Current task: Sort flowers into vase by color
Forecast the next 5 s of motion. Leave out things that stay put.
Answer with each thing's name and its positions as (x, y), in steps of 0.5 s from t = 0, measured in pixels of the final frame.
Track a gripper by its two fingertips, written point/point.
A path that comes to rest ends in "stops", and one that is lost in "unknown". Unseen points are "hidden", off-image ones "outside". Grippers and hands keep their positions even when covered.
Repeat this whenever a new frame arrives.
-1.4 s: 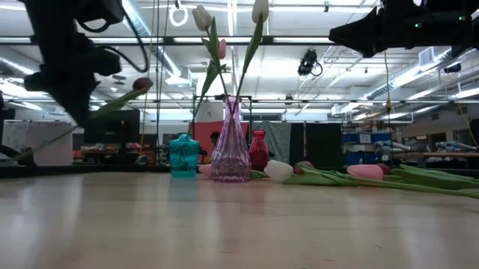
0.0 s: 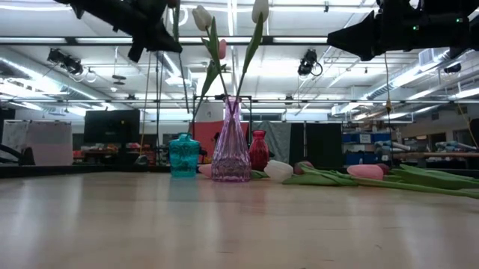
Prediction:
dark red tulip: (180, 51) (214, 34) (248, 17) (266, 10) (269, 13) (276, 19) (274, 35) (263, 60) (262, 78) (261, 97) (263, 106)
robot's left gripper: (181, 49)/(181, 49) outside outside (266, 6)/(266, 6) (269, 5)/(269, 5) (244, 21)/(247, 15) (226, 14)/(229, 9) (201, 7)/outside (196, 4)/outside (195, 8)/(197, 1) (189, 8)/outside
robot's right gripper: (328, 37)/(327, 42) (308, 11)/(308, 16) outside (267, 10)/(268, 14) (262, 17)/(263, 18) (275, 14)/(275, 15) (278, 39)/(278, 39) (254, 63)/(254, 63) (249, 85)/(249, 85) (251, 102)/(253, 106) (269, 96)/(272, 99)

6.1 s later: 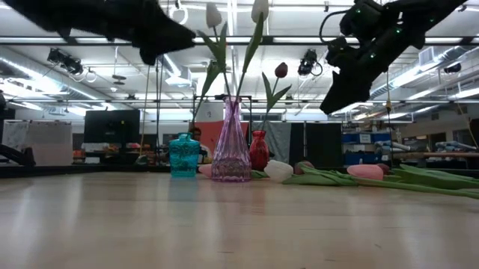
dark red tulip: (430, 175) (430, 175) (430, 175) (430, 175) (430, 175) (430, 175) (427, 174) (374, 132) (307, 79) (277, 59) (265, 55)
robot's left gripper: (194, 45)/(195, 37) (187, 61)/(187, 54) (182, 80)/(184, 75) (182, 75)/(185, 71) (184, 61)/(186, 56) (184, 63)/(186, 59) (184, 64)/(186, 60) (184, 64)/(186, 59) (183, 65)/(186, 61) (177, 63)/(179, 58) (177, 62)/(179, 58)
robot's right gripper: (321, 109)/(325, 112) (341, 117)/(345, 122) (413, 143)/(417, 148) (471, 149)/(472, 154) outside outside outside (412, 152)/(412, 152) (300, 69)/(300, 69) (275, 58)/(275, 58) (261, 43)/(261, 43)

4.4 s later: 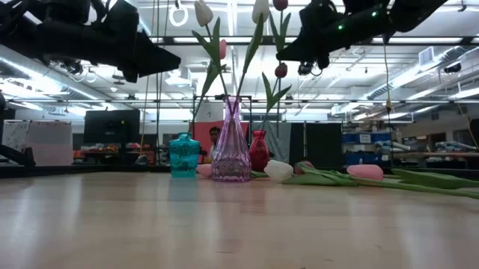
dark red tulip: (279, 61) (266, 52) (259, 66) (259, 65) (259, 62) (259, 60) (260, 60) (264, 70) (270, 86) (270, 94) (273, 93)
robot's right gripper: (278, 56)/(278, 56) (265, 46)/(265, 46) (257, 62)/(258, 62) (257, 66)/(257, 66) (262, 44)/(262, 45) (254, 67)/(255, 67) (260, 50)/(260, 50) (264, 67)/(264, 67) (265, 76)/(268, 78) (271, 85)/(277, 89) (289, 84)/(294, 87)

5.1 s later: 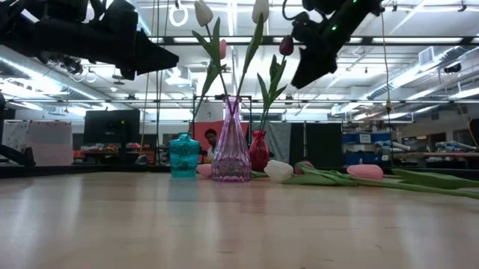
pink tulip: (423, 179) (423, 179) (423, 179) (421, 179) (417, 177) (390, 118) (354, 38) (322, 7) (299, 17) (293, 30) (262, 15)
robot's left gripper: (176, 64)/(179, 59) (176, 63)/(179, 59) (176, 65)/(179, 60) (176, 64)/(179, 60) (176, 64)/(179, 60) (177, 63)/(179, 58) (181, 46)/(174, 33) outside (299, 8)/outside outside outside
robot's right gripper: (294, 83)/(299, 86) (337, 96)/(342, 101) (433, 160)/(430, 164) outside outside (414, 135)/(414, 135) (340, 14)/(340, 15) outside outside outside outside

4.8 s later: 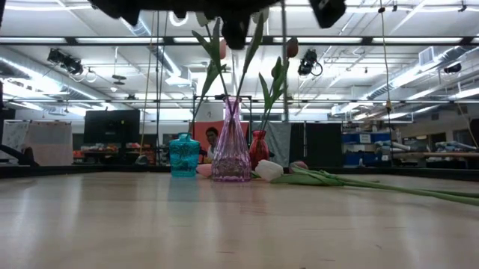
pink tulip: (284, 21) (219, 3) (173, 12) (171, 40) (184, 64) (199, 90) (203, 97) stops
robot's left gripper: outside outside outside (177, 45)/(178, 45) (191, 72)/(191, 72) (196, 105)/(198, 104) (182, 102)/(187, 100) (158, 88)/(164, 87) (150, 95)/(155, 91) (157, 67)/(161, 58) (159, 69)/(163, 61)
robot's right gripper: outside outside outside/(347, 4) (344, 4)/(338, 15) (342, 8)/(336, 19) (344, 9)/(339, 21) (345, 10)/(339, 22) (350, 21)/(345, 32) (350, 79)/(347, 87) (343, 145)/(345, 147) (343, 178)/(346, 176)

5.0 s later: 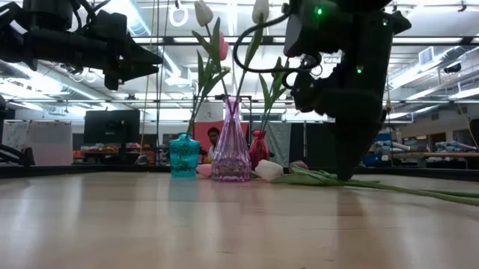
white tulip: (355, 184) (353, 182) (361, 94) (305, 37) (253, 46) (241, 49) (249, 178) stops
dark red tulip: (368, 181) (353, 178) (352, 93) (304, 33) (253, 43) (254, 43) (316, 57) (305, 51) (312, 46) (301, 39) (272, 37)
robot's left gripper: (159, 69)/(163, 61) (159, 70)/(162, 62) (163, 57)/(158, 45) (185, 46)/(176, 30) (233, 35)/(234, 20) (239, 42)/(241, 28) (221, 77)/(218, 73) (234, 51)/(234, 41) (231, 55)/(230, 45) (230, 57)/(230, 48) (226, 51)/(226, 42)
robot's right gripper: (343, 178)/(346, 176) (362, 182)/(362, 182) (369, 96)/(368, 97) (292, 23)/(291, 24) (250, 41)/(250, 41) (248, 33)/(248, 34) (319, 61)/(318, 62) (302, 49)/(302, 50) (309, 37)/(309, 38) (306, 35)/(307, 36) (258, 31)/(258, 31)

